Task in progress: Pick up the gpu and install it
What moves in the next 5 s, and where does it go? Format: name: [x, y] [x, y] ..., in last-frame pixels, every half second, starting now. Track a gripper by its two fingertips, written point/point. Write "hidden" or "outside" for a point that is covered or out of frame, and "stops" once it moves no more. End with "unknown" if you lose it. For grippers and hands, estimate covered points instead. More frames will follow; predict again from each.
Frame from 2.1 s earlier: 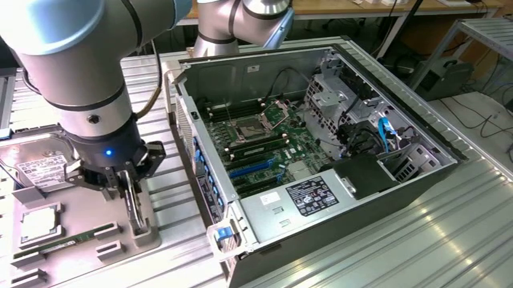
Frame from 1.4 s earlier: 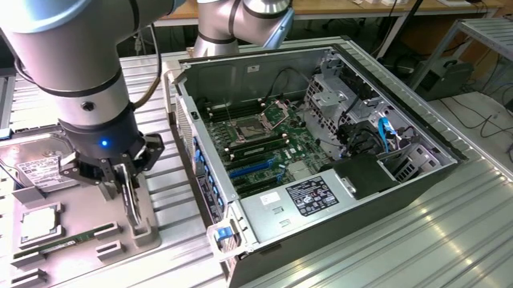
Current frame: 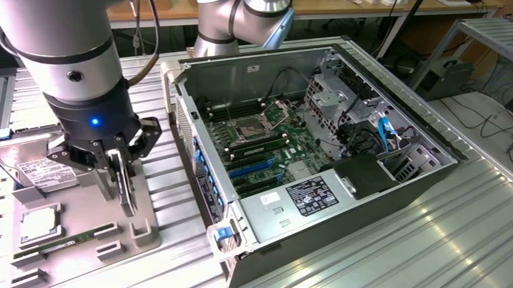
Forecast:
graphics card: [123, 180] [121, 175] [119, 169] [116, 162] [114, 156] [112, 153] [112, 152] [110, 148] [109, 144] [107, 139] [105, 134]
gripper: [131, 173]/[118, 177] [129, 169]/[116, 173] [127, 164]/[114, 167] [125, 157]/[111, 161] [123, 152]/[109, 155] [122, 149]/[107, 153] [121, 148]/[107, 151] [120, 145]/[105, 148] [119, 141]/[104, 144] [117, 137]/[102, 141] [115, 132]/[100, 136]

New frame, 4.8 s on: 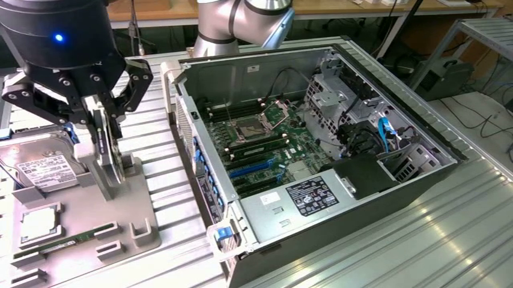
graphics card: [106, 136] [104, 130] [102, 125] [100, 119] [97, 114] [101, 112] [107, 111] [113, 110] [120, 109] [127, 107] [134, 106]
gripper: [116, 135]/[101, 138] [114, 128]/[98, 131] [111, 121]/[95, 125] [109, 115]/[92, 119] [107, 110]/[89, 113] [110, 109]/[92, 112] [117, 108]/[99, 111] [122, 107]/[105, 110] [128, 106]/[111, 109] [135, 105]/[119, 108] [141, 104]/[125, 107]

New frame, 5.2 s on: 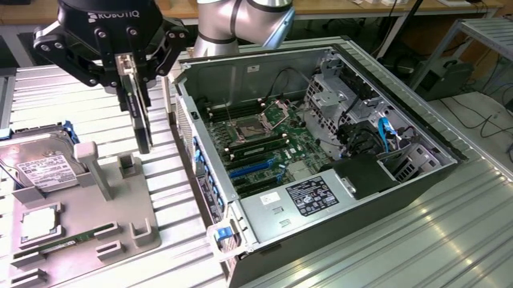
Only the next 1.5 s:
graphics card: [137, 106] [144, 104] [151, 103] [158, 101]
gripper: [144, 103]/[128, 106] [151, 102]/[136, 105] [157, 101]/[142, 104] [164, 100]/[149, 103]

